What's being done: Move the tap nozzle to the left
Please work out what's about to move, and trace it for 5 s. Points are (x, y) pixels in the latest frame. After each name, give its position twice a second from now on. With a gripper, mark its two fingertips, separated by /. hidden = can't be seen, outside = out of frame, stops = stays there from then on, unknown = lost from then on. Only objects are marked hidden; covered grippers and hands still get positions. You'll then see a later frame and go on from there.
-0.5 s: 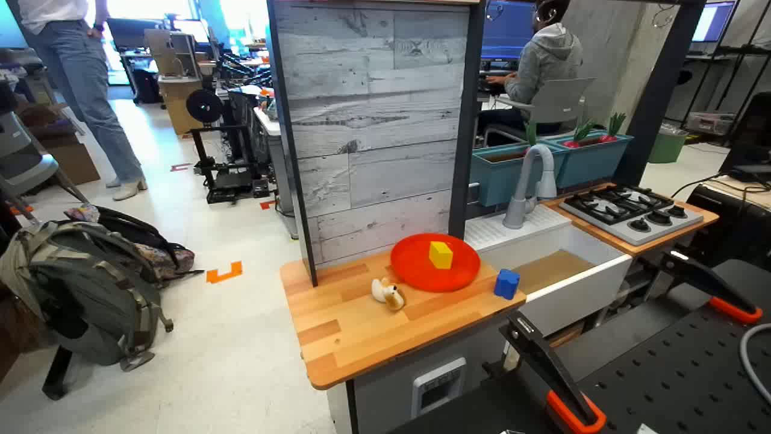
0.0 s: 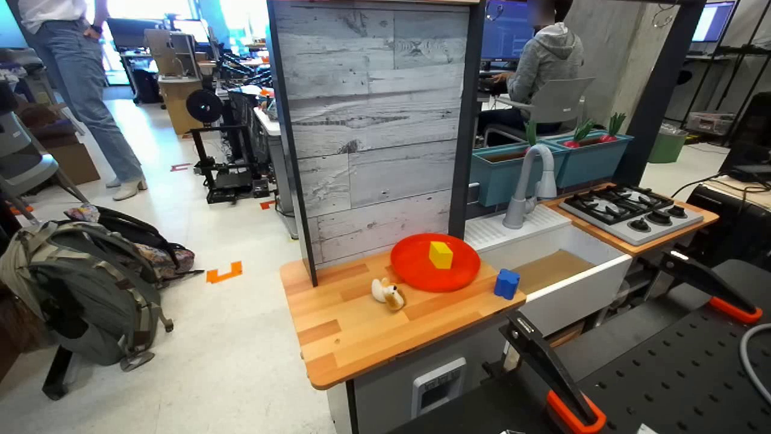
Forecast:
gripper: outside outside outside outside (658, 42)/(617, 35) (624, 98)/(584, 93) (619, 118)/(578, 114) (597, 159)/(555, 157) (584, 170)/(546, 170) (563, 174)/(548, 175) (558, 174)/(548, 175)

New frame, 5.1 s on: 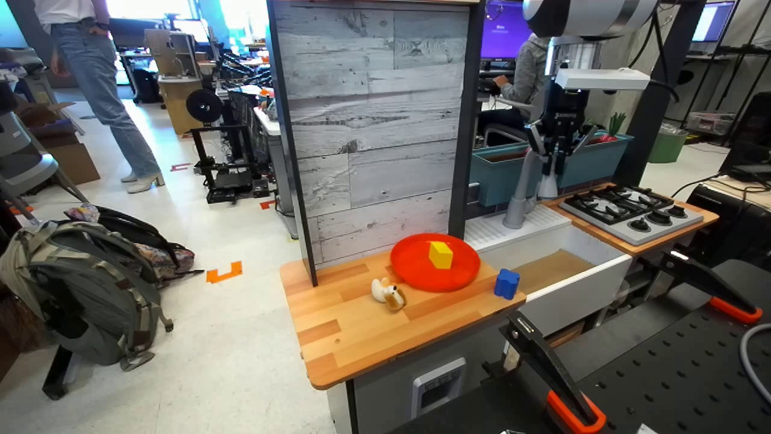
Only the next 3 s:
gray toy faucet: (530, 186) (524, 185) (517, 185) stops
gripper: (558, 175)/(548, 175) (553, 174)/(543, 173) (540, 173)/(530, 172) (512, 171)/(502, 169) (511, 172)/(498, 169) (531, 181)/(498, 174) (547, 180)/(511, 173)

